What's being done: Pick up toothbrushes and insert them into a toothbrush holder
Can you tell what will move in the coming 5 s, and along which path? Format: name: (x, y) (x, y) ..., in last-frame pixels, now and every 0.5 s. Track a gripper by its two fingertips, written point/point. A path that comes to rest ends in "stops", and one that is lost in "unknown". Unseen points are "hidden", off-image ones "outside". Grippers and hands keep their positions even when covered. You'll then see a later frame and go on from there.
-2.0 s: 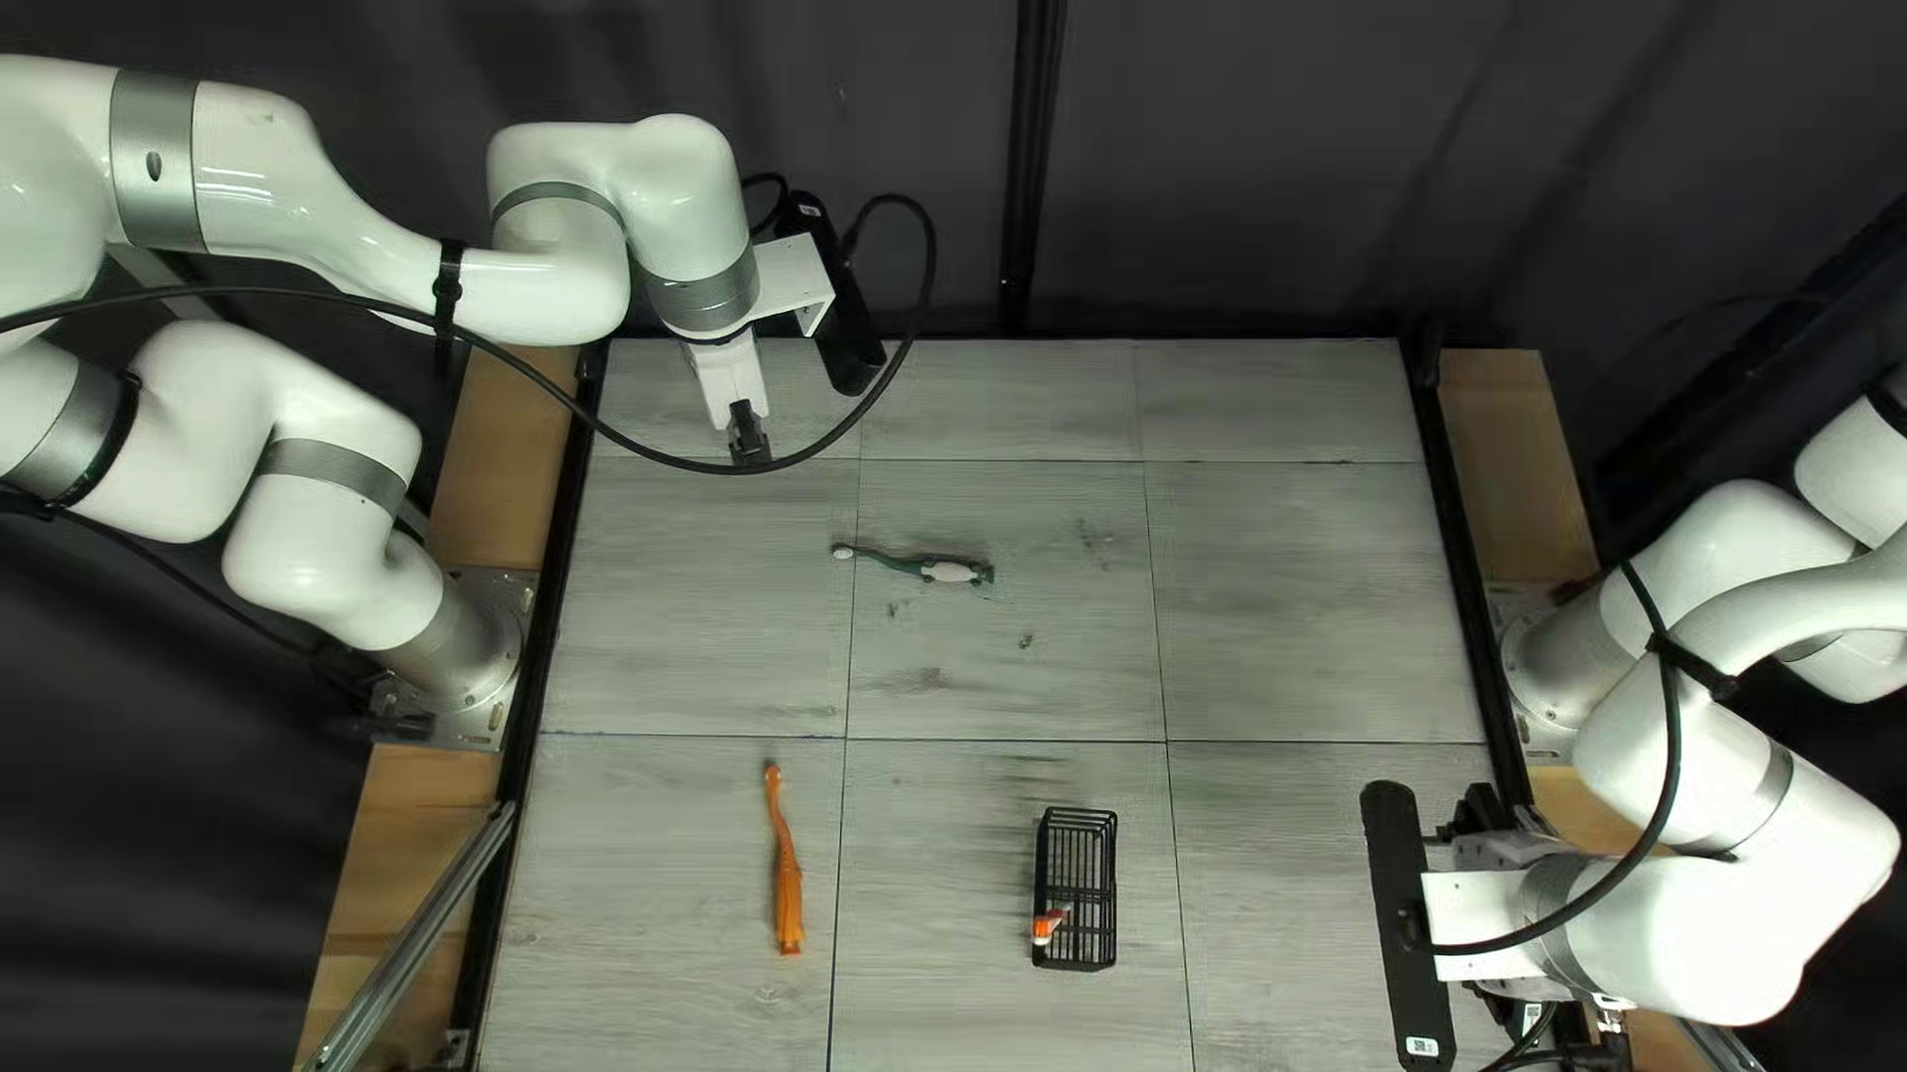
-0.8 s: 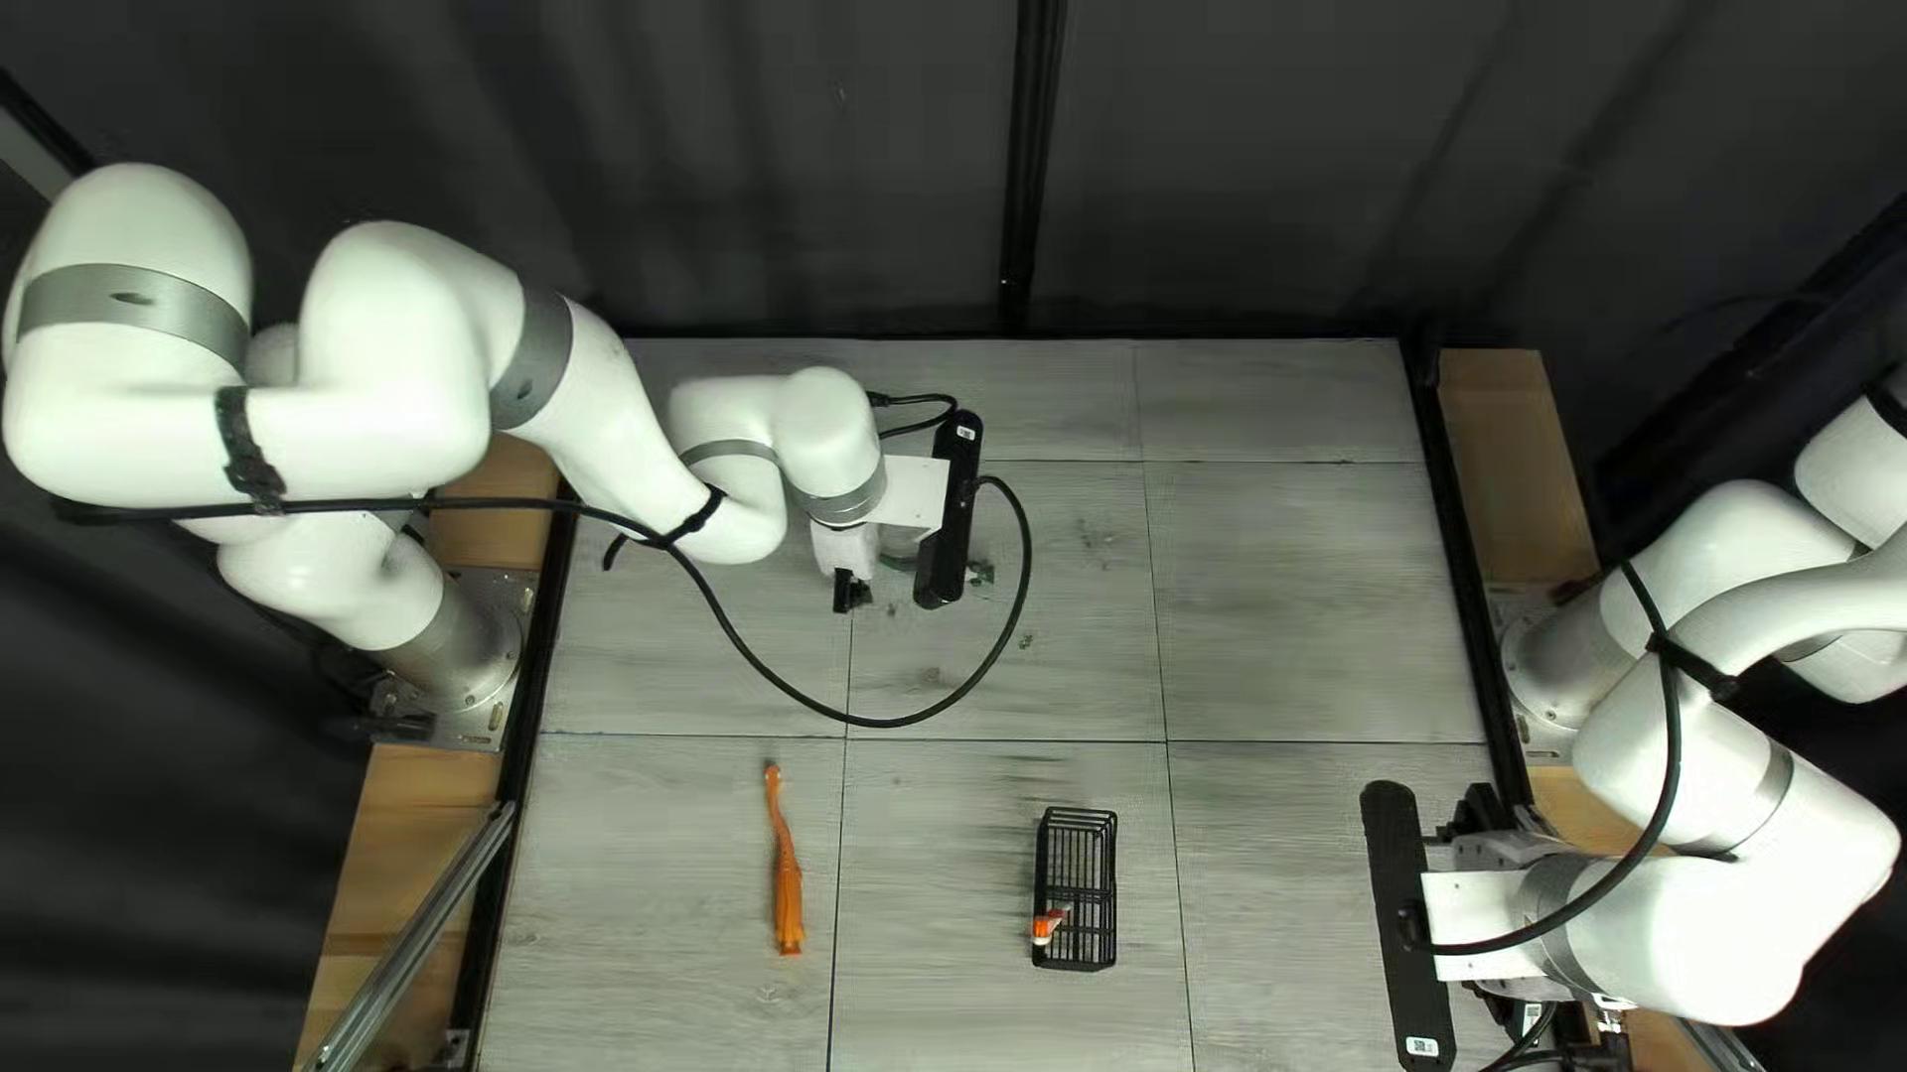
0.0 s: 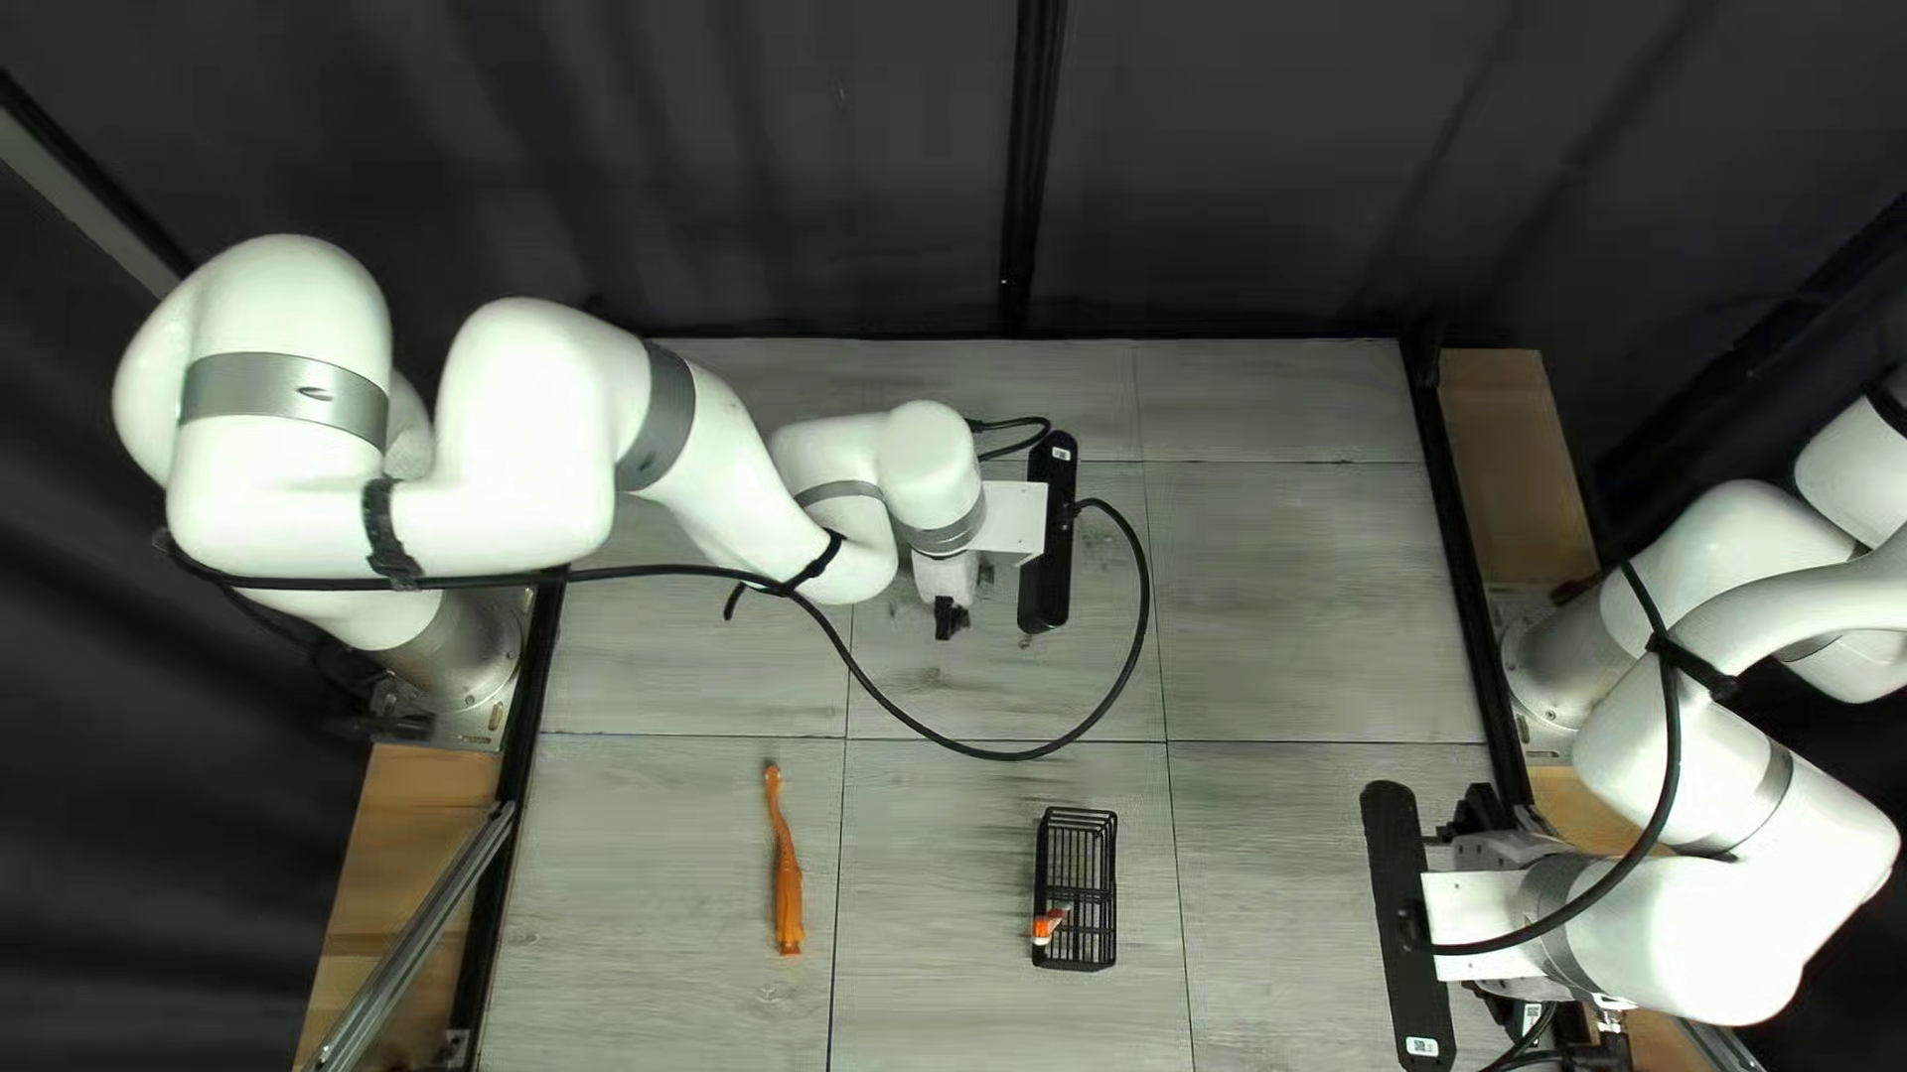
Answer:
green toothbrush: (918, 563) (918, 563) (915, 560) hidden hidden hidden hidden hidden (980, 722) (968, 735) (962, 749)
robot's left gripper: (962, 529)/(956, 613) (962, 556)/(960, 587) (956, 576)/(956, 576) (954, 578)/(954, 578) (948, 603)/(948, 603) (954, 716)/(954, 716) (984, 742)/(984, 742) (972, 774)/(972, 774) (952, 785)/(952, 785) (970, 793)/(918, 770) (987, 795)/(900, 759)

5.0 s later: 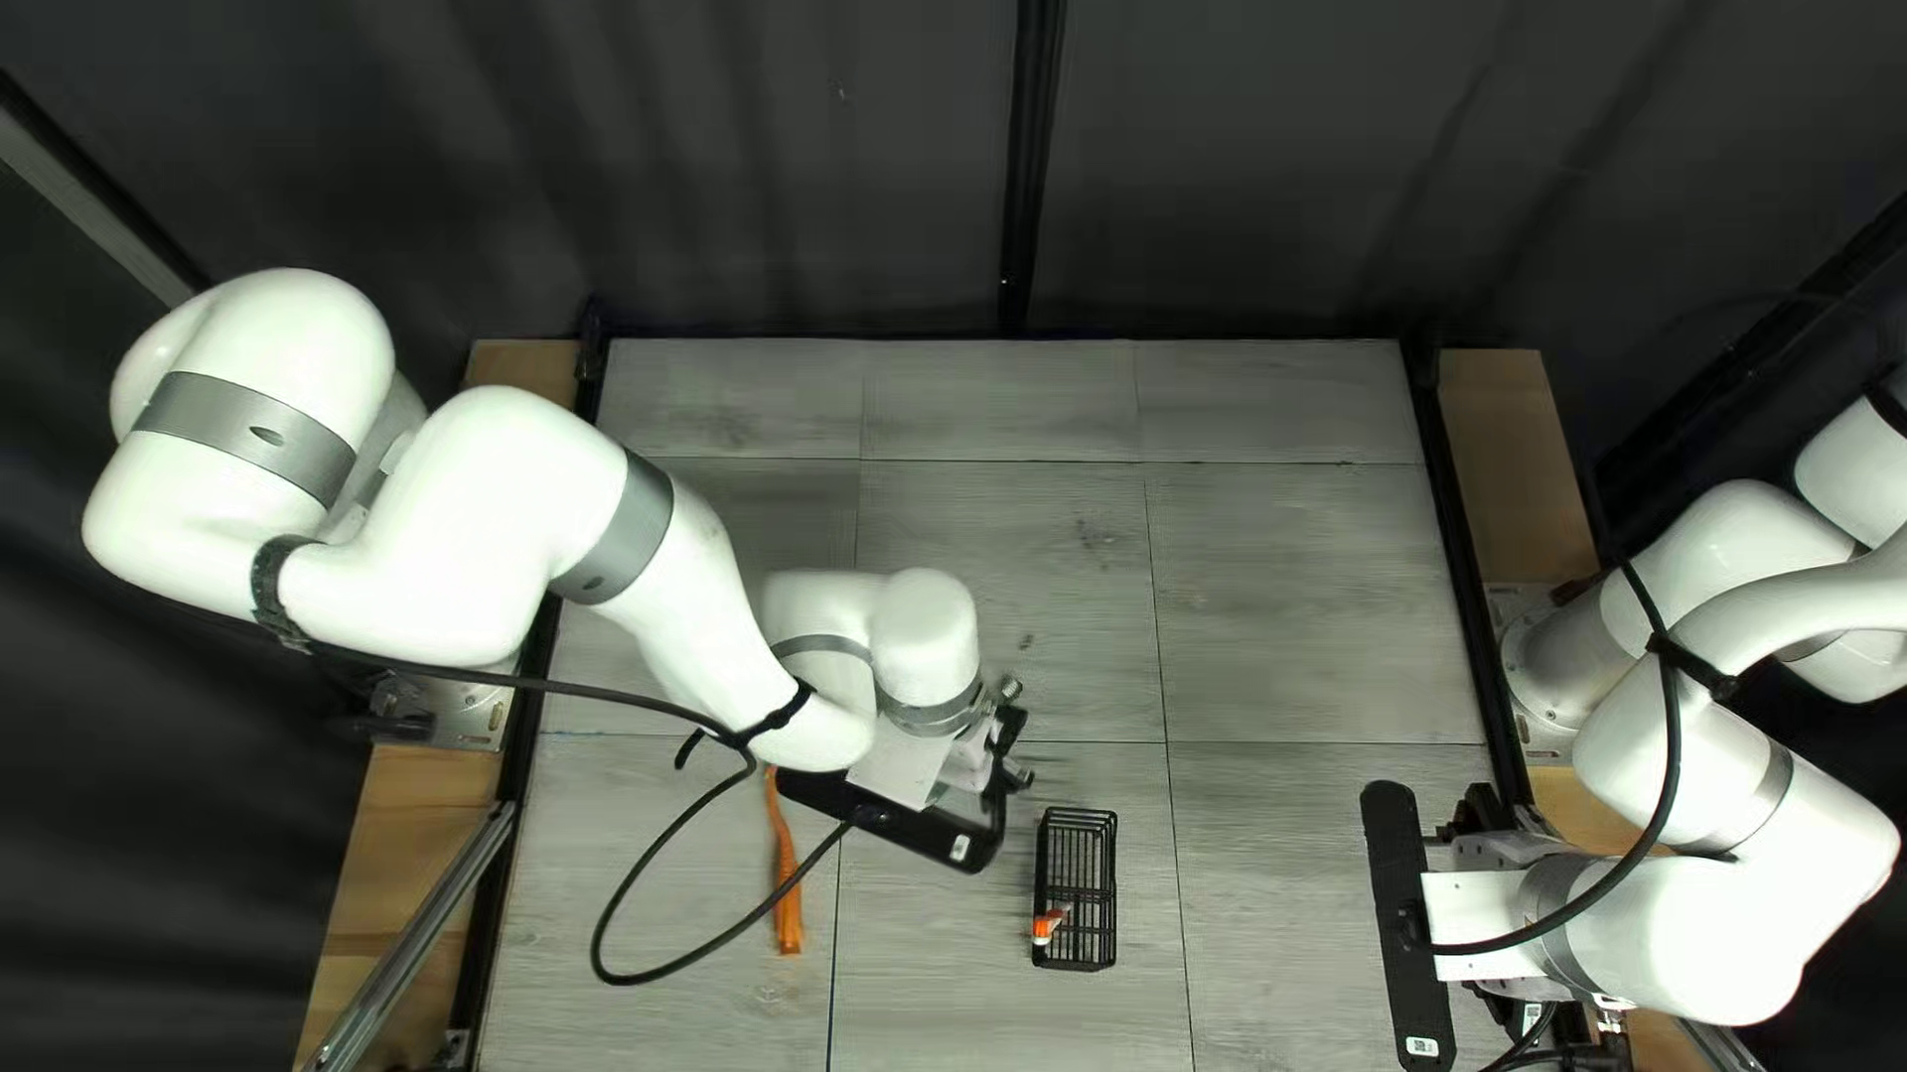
robot's left gripper: (989, 790)/(900, 756) (972, 661)/(891, 719) (915, 587)/(871, 677) (896, 597)/(911, 698) (888, 696)/(954, 774) (888, 730)/(950, 810) (888, 763)/(959, 821) (885, 774)/(948, 822) (921, 796)/(921, 796) (933, 799)/(933, 799) (913, 747)/(913, 747)

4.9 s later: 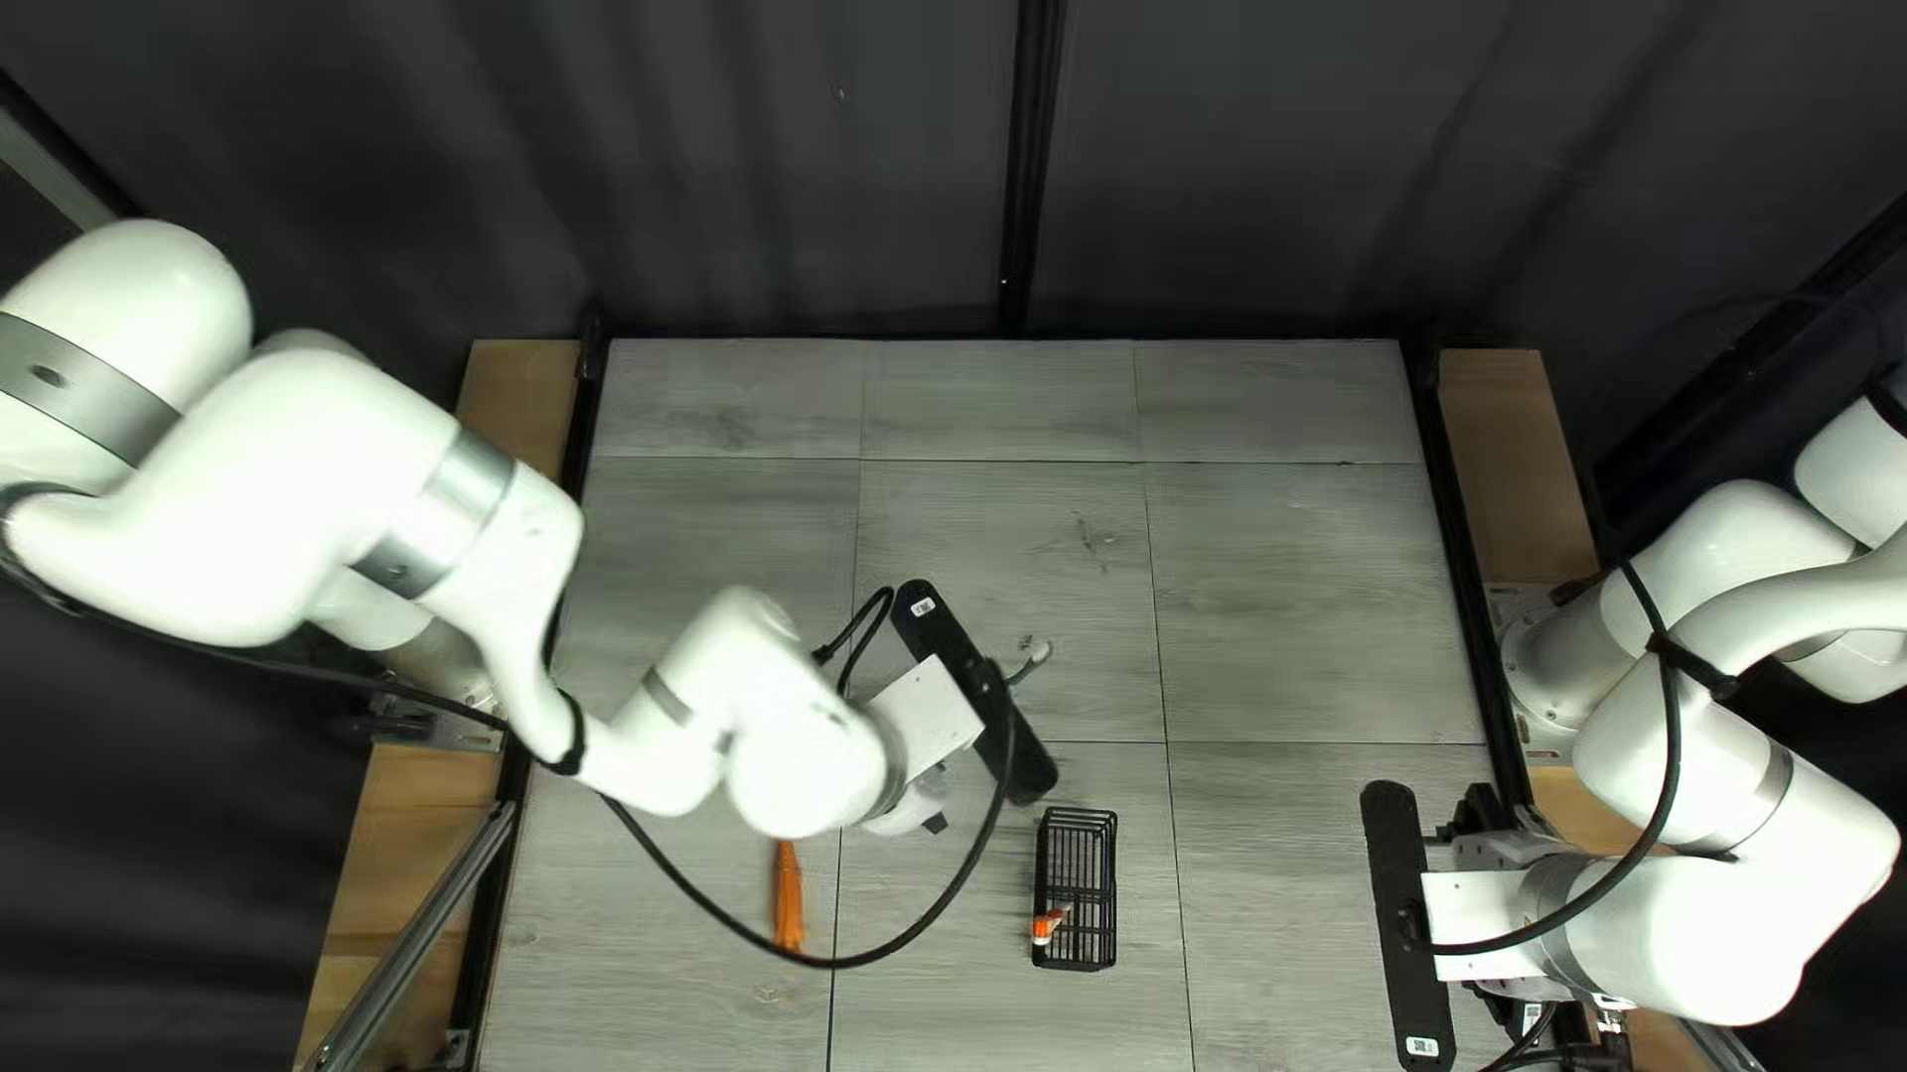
green toothbrush: (974, 712) (989, 730) (998, 748) (998, 765) (998, 782) (998, 789) (1000, 787) (1004, 801) stops
robot's left gripper: (916, 756)/(916, 756) (922, 740)/(922, 740) (928, 758)/(928, 758) (919, 786)/(919, 786) (913, 787)/(914, 795) (914, 791)/(914, 791) (918, 789)/(918, 789) (928, 804)/(928, 804) stops
robot's right gripper: (1465, 969)/(1445, 845) (1465, 969)/(1445, 845) (1465, 969)/(1445, 845) (1465, 969)/(1445, 845) (1463, 968)/(1444, 843) (1342, 882)/(1367, 772) (1246, 857)/(1292, 755) (1212, 915)/(1233, 791) (1190, 897)/(1200, 772) (1142, 892)/(1152, 769) (1113, 897)/(1120, 773)

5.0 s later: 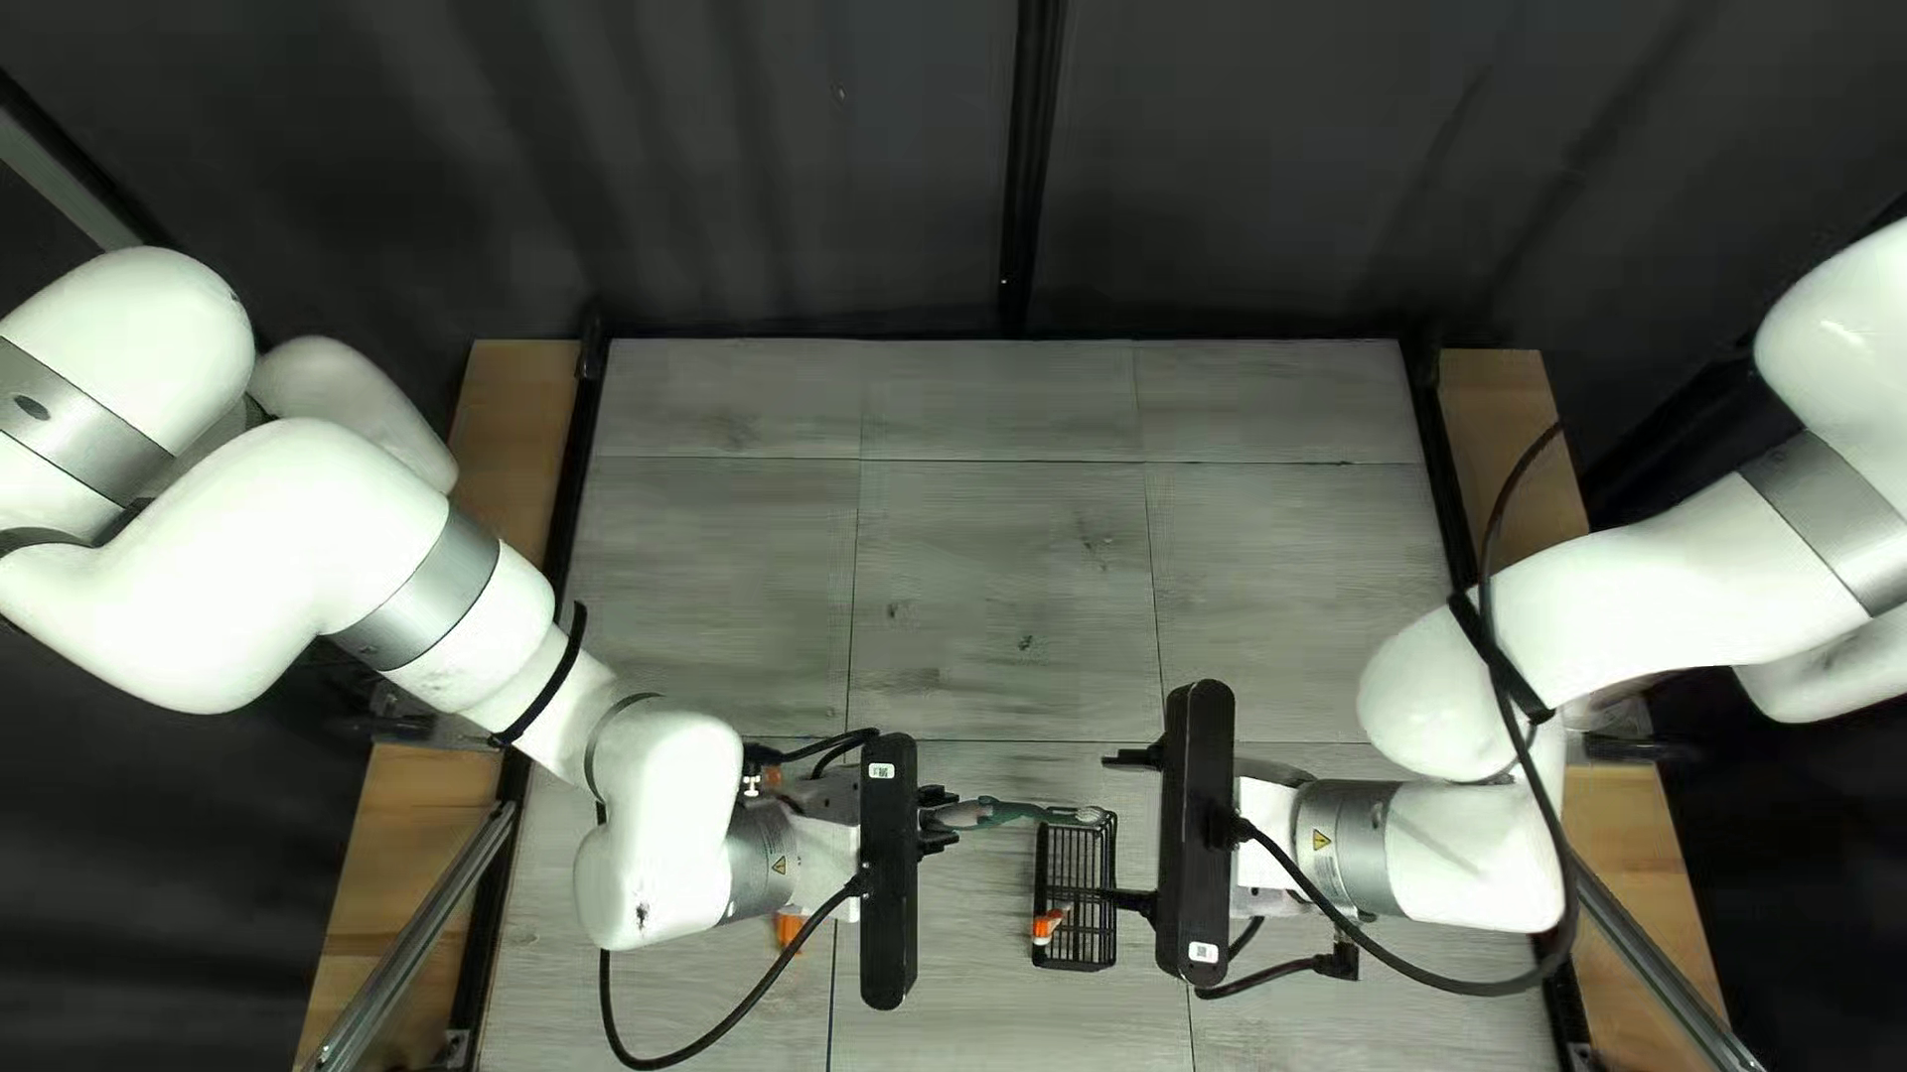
green toothbrush: (1013, 813) (1013, 813) (1013, 813) (1019, 810) (1073, 816) (1174, 801) (1242, 806) (1259, 823) (1253, 863) (1221, 866) (1203, 855)
robot's left gripper: (938, 804)/(938, 804) (938, 804)/(938, 804) (938, 804)/(938, 804) (927, 753)/(930, 861) (927, 753)/(930, 861) (922, 736)/(927, 846) (943, 618)/(923, 725) (893, 506)/(847, 604) (861, 562)/(812, 663) (815, 554)/(774, 660) (808, 544)/(769, 649)
robot's right gripper: (1110, 896)/(1118, 773) (1095, 875)/(1103, 754) (1087, 812)/(1087, 809) (1093, 818)/(1093, 815) (1151, 821)/(1151, 819) (1251, 787)/(1252, 784) (1349, 813)/(1349, 810) (1360, 825)/(1360, 822) (1329, 865)/(1329, 862) (1271, 864)/(1270, 860) (1239, 848)/(1238, 846)

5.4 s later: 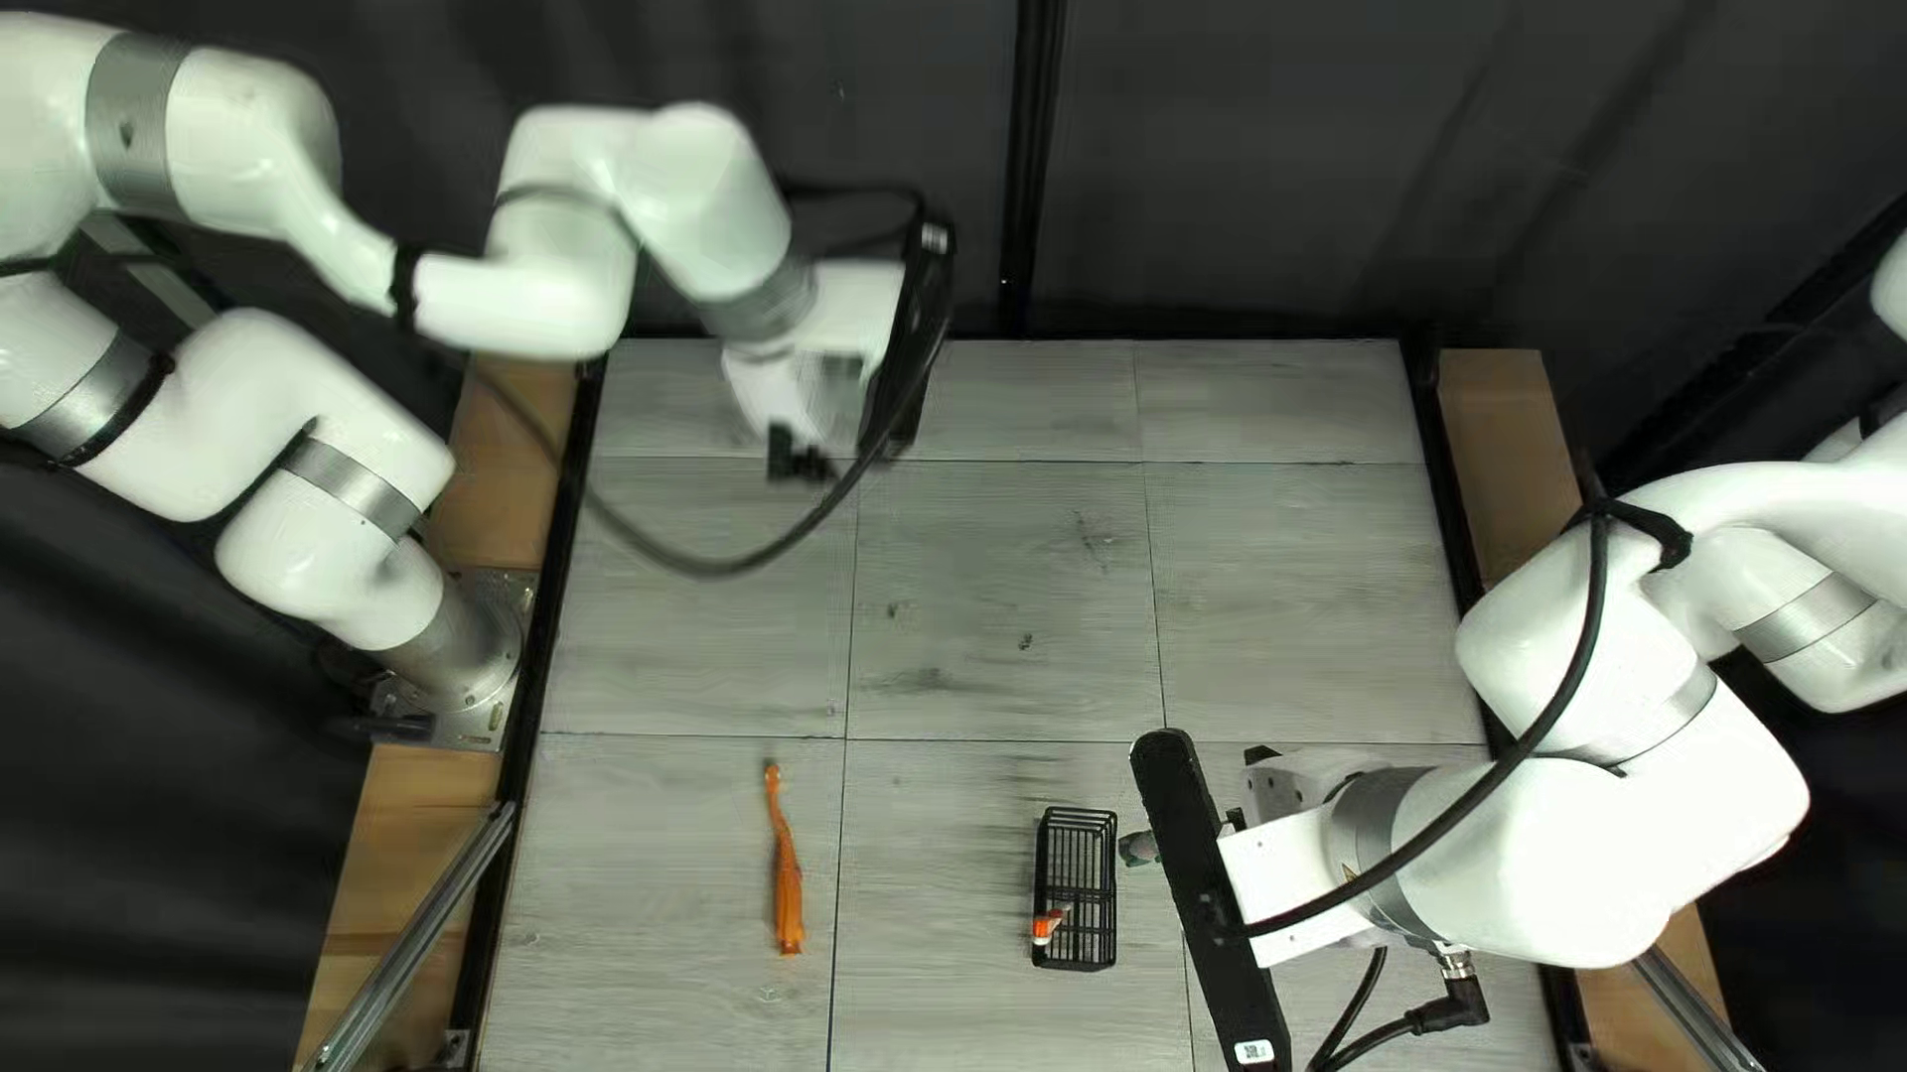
robot's left gripper: (841, 367)/(819, 467) (734, 273)/(737, 373) (661, 241)/(684, 331) stops
robot's right gripper: (1242, 843)/(1241, 841) (1245, 821)/(1244, 819) (1239, 829)/(1238, 826) (1210, 841)/(1208, 838) (1146, 817)/(1145, 816) (1135, 832)/(1134, 829) (1133, 838)/(1131, 835) (1126, 834)/(1125, 831) (1117, 830)/(1116, 827) stops

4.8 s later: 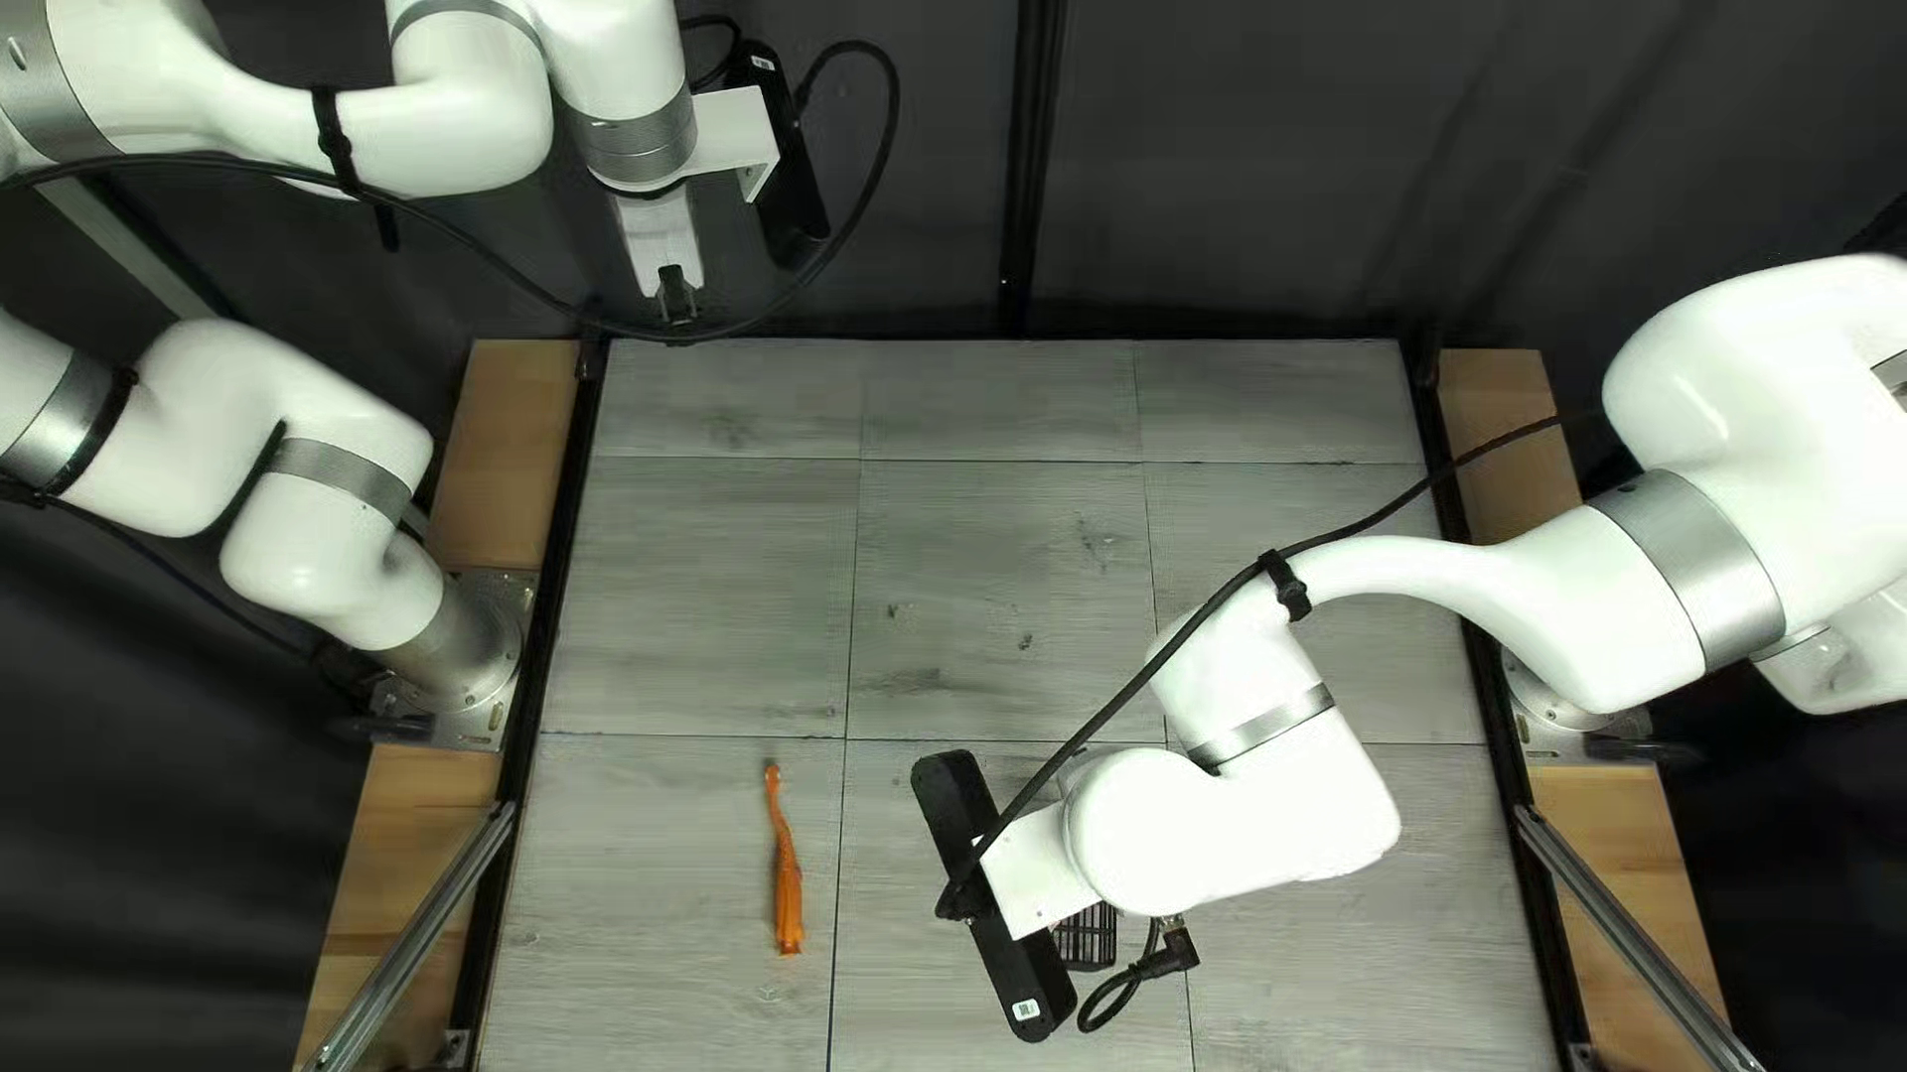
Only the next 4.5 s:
robot's right gripper: (1108, 833)/(1107, 830) (1100, 831)/(1099, 828) (1094, 830)/(1093, 827) (1091, 832)/(1088, 824) (1112, 889)/(1065, 776) (1112, 891)/(1064, 777) (1091, 843)/(1084, 826) (1104, 860)/(1097, 844) (1101, 855)/(1094, 840) (1101, 856)/(1082, 813)

